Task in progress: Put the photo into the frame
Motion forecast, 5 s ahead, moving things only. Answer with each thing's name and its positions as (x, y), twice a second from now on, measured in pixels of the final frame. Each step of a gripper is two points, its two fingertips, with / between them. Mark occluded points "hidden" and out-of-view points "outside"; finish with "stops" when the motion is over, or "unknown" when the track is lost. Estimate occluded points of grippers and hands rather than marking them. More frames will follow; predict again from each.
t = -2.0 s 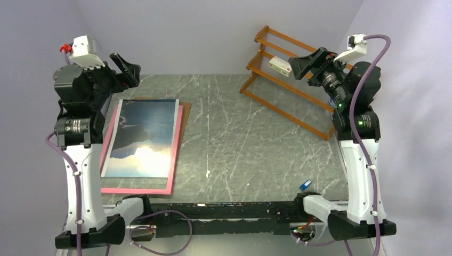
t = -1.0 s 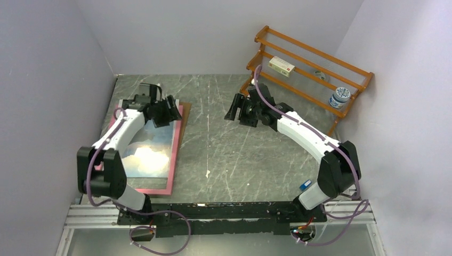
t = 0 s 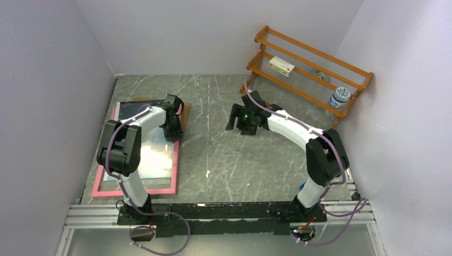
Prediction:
pink wooden picture frame: (141, 149) (142, 144) (144, 142) (145, 140) (144, 139) (142, 135) (147, 128) (150, 121) (144, 126) (146, 124) (147, 123)
landscape photo: (142, 139) (145, 137) (146, 136) (147, 135) (146, 134) (144, 132) (150, 128) (154, 124) (151, 129) (151, 132) (151, 134)
clear plastic sheet: (141, 146) (143, 143) (144, 141) (145, 140) (144, 139) (143, 136) (147, 130) stops
robot's left gripper: (175, 142)/(180, 141) (175, 129)/(179, 128) (176, 126)/(180, 125) (176, 123)/(180, 121) (174, 121)/(179, 119) (163, 110)/(180, 102) (160, 104)/(177, 96) (141, 110)/(159, 100) (123, 111)/(139, 98) (127, 104)/(141, 89) (123, 90)/(137, 75)
robot's right gripper: (227, 129)/(241, 133) (222, 127)/(236, 132) (194, 133)/(206, 135) (177, 152)/(187, 155) (175, 153)/(177, 154) (172, 150)/(174, 151) (177, 138)/(178, 139) (180, 129)/(181, 131) (177, 119)/(177, 122) (175, 114)/(176, 116) (176, 107)/(177, 110)

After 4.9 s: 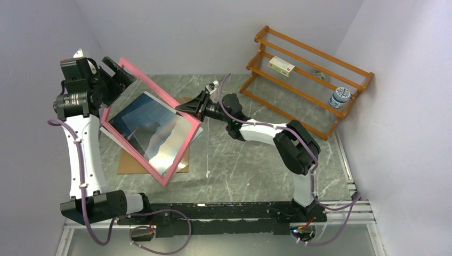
pink wooden picture frame: (147, 122) (148, 127) (149, 131) (150, 130) (150, 104) (172, 91) (185, 91) (193, 93) (198, 98) (213, 106) (222, 117)
clear plastic sheet: (148, 127) (150, 129) (152, 131) (155, 133) (160, 132) stops
robot's left gripper: (120, 94)/(135, 78) (144, 91)/(151, 74) (147, 92)/(151, 82) (140, 93)/(142, 89) (146, 75)/(148, 71) (188, 63)/(188, 61) (204, 63)/(204, 61) (206, 62)/(205, 60) (206, 71)/(205, 63) (174, 85)/(179, 72) (157, 107)/(169, 94)
robot's right gripper: (176, 108)/(176, 111) (179, 102)/(179, 105) (172, 111)/(173, 114) (172, 110)/(177, 118) (184, 94)/(194, 92) (177, 100)/(188, 99) (184, 103)/(188, 104) (184, 99)/(188, 101) (188, 100)/(189, 101) (201, 104)/(203, 105) (199, 127)/(202, 127)

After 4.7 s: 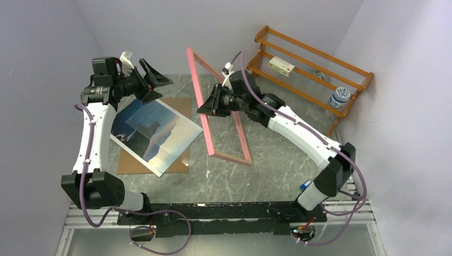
pink wooden picture frame: (220, 112) (225, 122) (230, 131) stops
robot's left gripper: (162, 94)/(172, 81) (157, 117)/(169, 104) (148, 128)/(162, 115) (148, 142)/(161, 128) (134, 139)/(146, 125) (136, 124)/(142, 112) (153, 140)/(160, 128) (164, 137)/(169, 130) (159, 133)/(165, 128) stops
robot's right gripper: (199, 112)/(202, 112) (202, 135)/(205, 135) (211, 153)/(214, 152) (208, 156)/(213, 153) (204, 146)/(215, 142) (198, 147)/(209, 143) (195, 150)/(205, 155) (191, 159)/(199, 166) (188, 155)/(195, 163) (186, 154)/(192, 161) (182, 151)/(187, 158)

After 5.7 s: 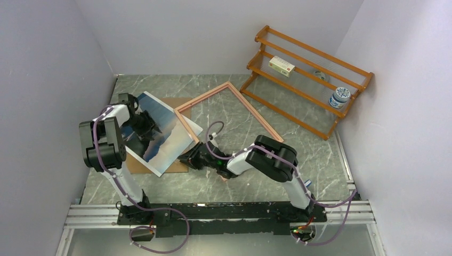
pink wooden picture frame: (228, 130) (228, 130) (228, 130) (228, 130) (228, 130) (230, 141) (237, 149) (245, 155) stops
robot's left gripper: (153, 139)/(160, 132) (149, 143)/(158, 133) (157, 154)/(165, 142) (161, 149)/(167, 139) (163, 142)/(168, 134) (161, 143)/(165, 136) (157, 143)/(163, 136) (151, 132)/(159, 122) (148, 132)/(157, 121) (136, 141)/(147, 128) (139, 139)/(146, 127)
robot's right gripper: (179, 157)/(180, 160) (177, 154)/(189, 157) (187, 143)/(200, 136) (198, 142)/(207, 137) (198, 147)/(204, 144) (201, 154)/(203, 153) (214, 166)/(219, 165) (204, 120)/(216, 119) (200, 105)/(209, 104) (196, 107)/(204, 107) (191, 111)/(198, 111)

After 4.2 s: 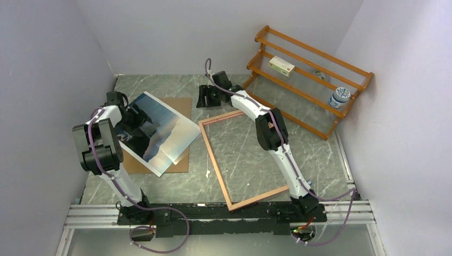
pink wooden picture frame: (245, 155) (244, 157) (243, 159) (241, 163) (240, 165) (240, 166) (240, 162) (239, 158) (238, 154) (237, 149) (237, 146)
clear plastic sheet: (155, 131) (155, 132) (154, 133) (153, 137) (152, 139) stops
robot's left gripper: (142, 135)/(152, 123) (138, 140)/(148, 127) (138, 138)/(142, 128) (141, 132)/(143, 123) (135, 130)/(139, 121) (150, 128)/(156, 121) (161, 136)/(163, 133) (160, 139)/(162, 136) stops
robot's right gripper: (198, 107)/(207, 107) (193, 109)/(201, 108) (190, 111)/(197, 112) (187, 115)/(193, 117) (184, 120)/(191, 121) (201, 118)/(211, 118) (212, 132)/(219, 132) (219, 119)/(225, 120) (225, 113)/(232, 113) (233, 106)/(241, 106) (236, 103)/(245, 101)

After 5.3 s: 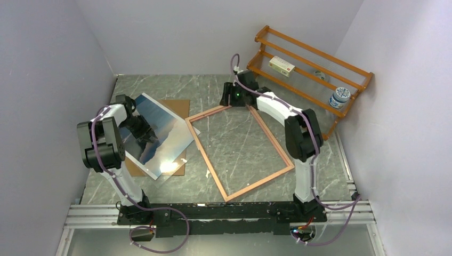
robot's left gripper: (152, 141)/(157, 137) (149, 136)/(155, 131) (152, 139)/(157, 134) (151, 139)/(156, 135) (147, 137)/(153, 133) (143, 135)/(150, 130) (142, 135)/(148, 130) (142, 135)/(148, 130) (142, 135)/(148, 131) (140, 135)/(146, 131) (138, 136)/(144, 133)
robot's right gripper: (220, 104)/(230, 105) (190, 146)/(200, 152) (188, 154)/(199, 160) (191, 151)/(204, 157) (180, 149)/(191, 159) (176, 153)/(181, 159) (172, 152)/(180, 159) (178, 149)/(185, 157) (175, 147)/(182, 155) (176, 149)/(180, 153) (175, 151)/(177, 153)

